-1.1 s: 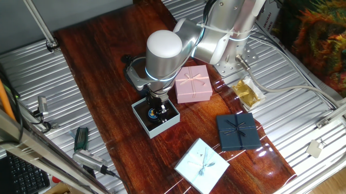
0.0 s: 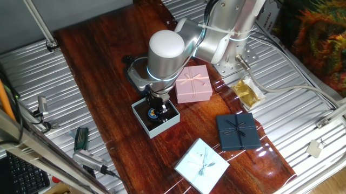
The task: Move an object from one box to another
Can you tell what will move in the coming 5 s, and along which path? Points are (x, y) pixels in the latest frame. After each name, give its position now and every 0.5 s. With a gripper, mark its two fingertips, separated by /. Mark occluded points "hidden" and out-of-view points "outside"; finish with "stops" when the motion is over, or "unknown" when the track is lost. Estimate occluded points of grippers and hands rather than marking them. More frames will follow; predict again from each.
gripper: (159, 120)/(151, 108) (160, 120)/(151, 108) (159, 120)/(150, 108) (159, 119)/(150, 107) (159, 119)/(150, 107) (159, 119)/(150, 107) (159, 119)/(150, 107) (160, 119)/(149, 107) (161, 121)/(148, 104) (161, 119)/(148, 103) (161, 117)/(148, 101)

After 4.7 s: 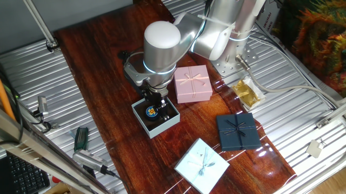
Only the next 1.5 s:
gripper: (161, 118)/(148, 102) (160, 116)/(147, 100) (156, 110)/(145, 96) (152, 105)/(141, 90)

